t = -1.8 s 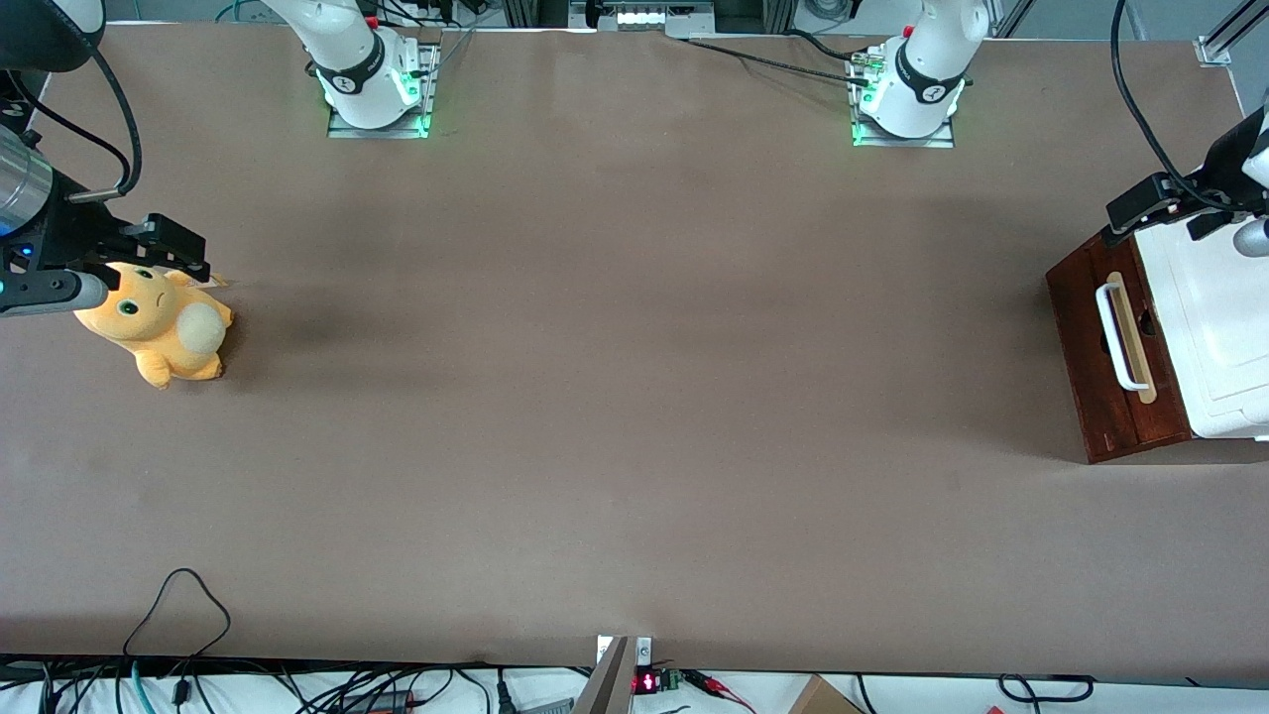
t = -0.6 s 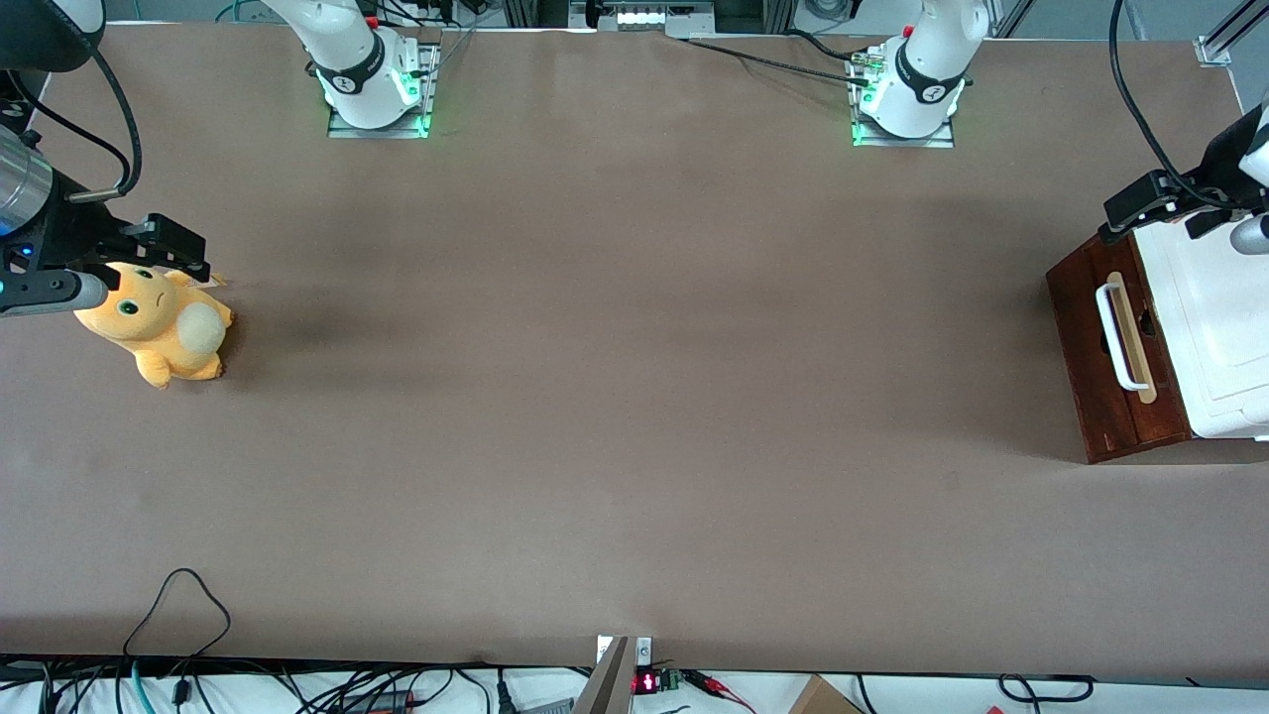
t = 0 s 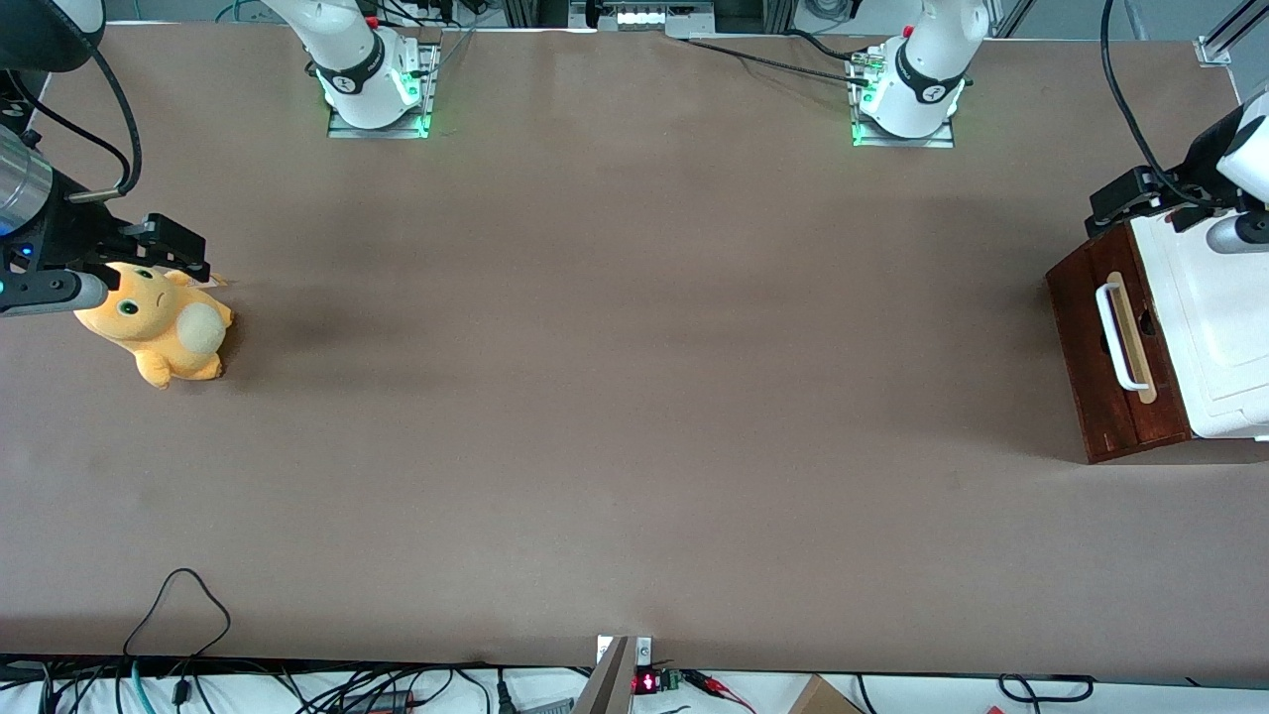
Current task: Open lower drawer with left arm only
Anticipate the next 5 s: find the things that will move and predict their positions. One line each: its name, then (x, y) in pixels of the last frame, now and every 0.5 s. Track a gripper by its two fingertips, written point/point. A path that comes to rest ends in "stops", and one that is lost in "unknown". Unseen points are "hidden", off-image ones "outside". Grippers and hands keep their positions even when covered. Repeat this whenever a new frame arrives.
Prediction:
gripper: (1091, 230)/(1172, 226) (1083, 239)/(1169, 235) (1061, 245)/(1152, 226) (1052, 272)/(1122, 248) (1069, 291)/(1122, 273) (1064, 308)/(1103, 295) (1076, 325)/(1110, 307) (1091, 339)/(1126, 322) (1097, 345)/(1131, 329) (1108, 343)/(1133, 332) (1109, 341)/(1131, 331)

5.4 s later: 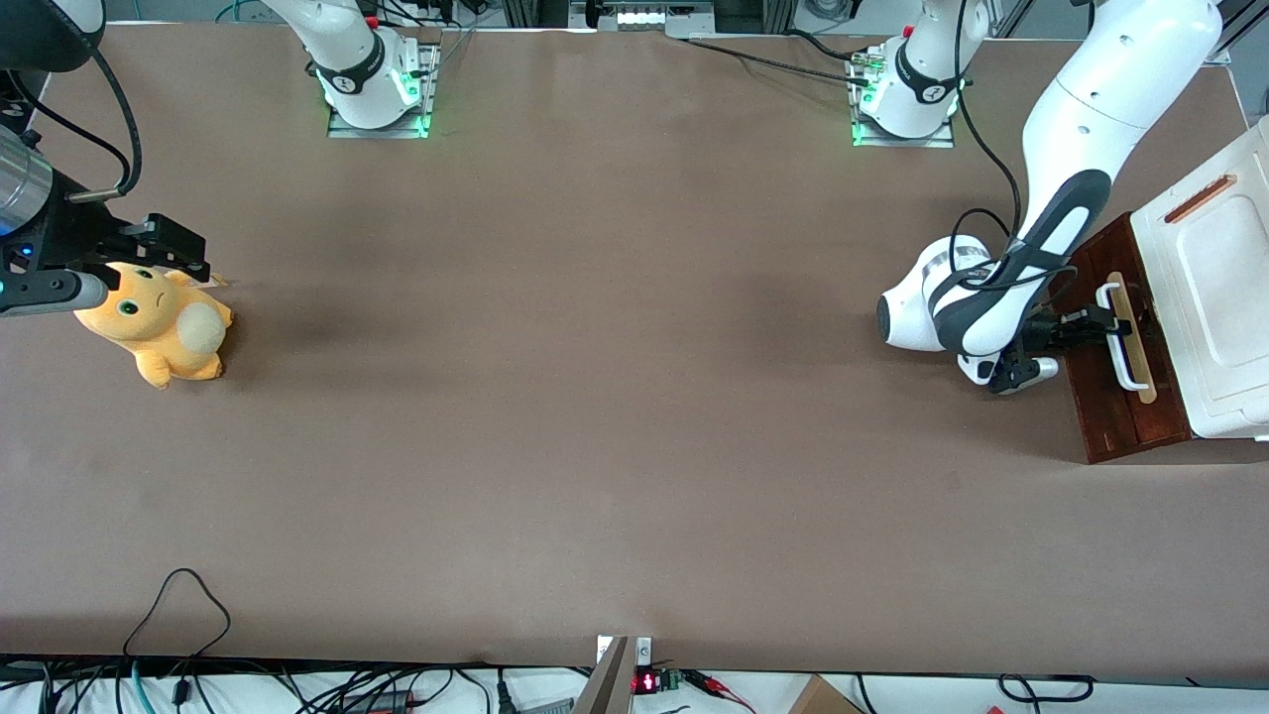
dark wooden drawer with white handle: (1174, 333) (1174, 333) (1174, 333) (1171, 333) (1140, 335) (1122, 336) (1104, 337) stops
gripper: (1111, 338)/(1132, 328) (1115, 335)/(1131, 327) (1120, 332)/(1131, 327) (1122, 331)/(1130, 327) (1086, 335)/(1094, 332) (1044, 337)/(1051, 333) (1034, 342)/(1063, 327) (1011, 349)/(1068, 331) (982, 322)/(1058, 302) (1047, 271)/(1121, 260) (1037, 273)/(1113, 264)

